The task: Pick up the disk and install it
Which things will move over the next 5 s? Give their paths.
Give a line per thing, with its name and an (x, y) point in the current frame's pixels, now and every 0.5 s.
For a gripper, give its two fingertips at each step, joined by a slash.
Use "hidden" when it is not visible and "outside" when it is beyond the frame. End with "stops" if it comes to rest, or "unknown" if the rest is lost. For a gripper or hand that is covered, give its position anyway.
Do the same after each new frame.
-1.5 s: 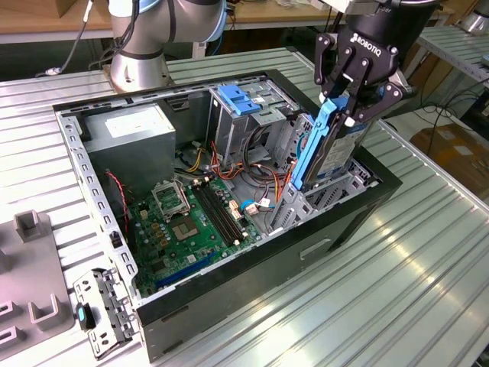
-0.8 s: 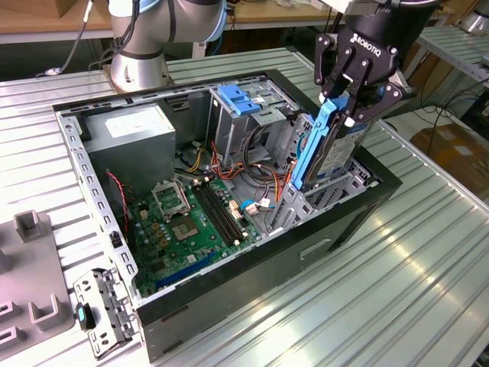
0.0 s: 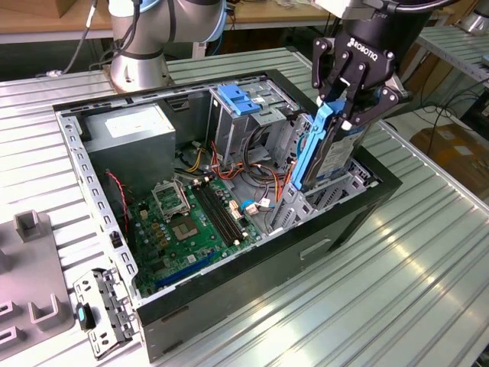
hard disk in blue caddy: (326, 148) (320, 165) (314, 183) (309, 197) stops
gripper: (323, 125)/(336, 137) (323, 125)/(336, 138) (321, 124)/(338, 139) (319, 129)/(335, 145) (319, 141)/(328, 150) (323, 149)/(323, 150) (321, 155)/(322, 155) stops

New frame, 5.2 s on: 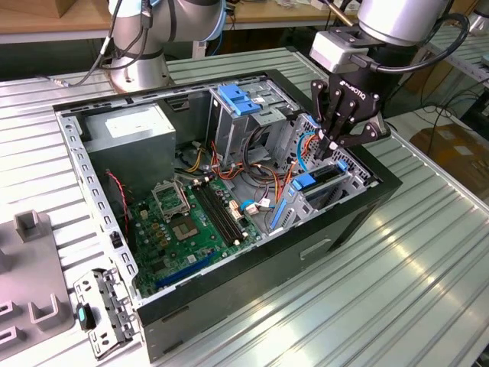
gripper: (325, 153)/(326, 154) (325, 153)/(326, 154) (325, 153)/(326, 154) (326, 153)/(327, 154) (336, 150)/(336, 150) (346, 143)/(347, 143) (350, 140)/(350, 140) (351, 140)/(351, 140) stops

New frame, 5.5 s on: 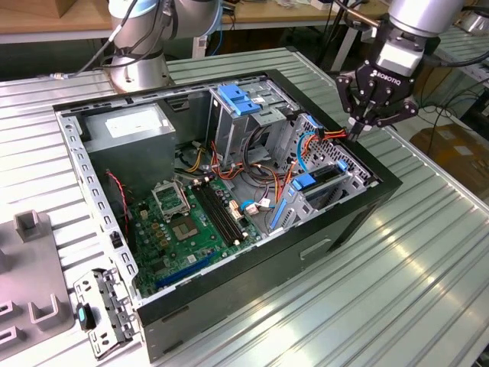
gripper: (353, 134)/(354, 134) (351, 130)/(356, 132) (348, 127)/(357, 130) (346, 127)/(359, 131) (344, 126)/(357, 130) (343, 128)/(355, 131) (342, 130)/(353, 131) (346, 127)/(350, 128) (347, 127)/(350, 128) (343, 129)/(347, 129) (342, 129)/(346, 130)

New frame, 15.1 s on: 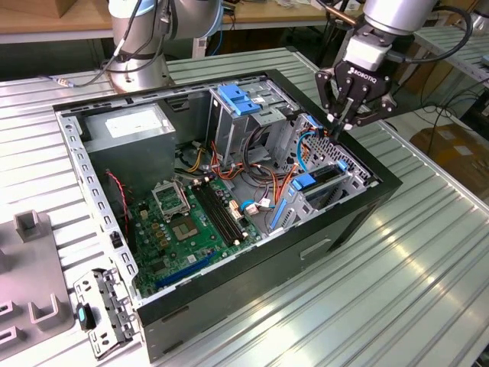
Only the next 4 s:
gripper: (333, 132)/(337, 134) (332, 133)/(336, 135) (332, 133)/(335, 136) (336, 138)/(340, 140) (339, 142)/(342, 144) (338, 143)/(341, 146) stops

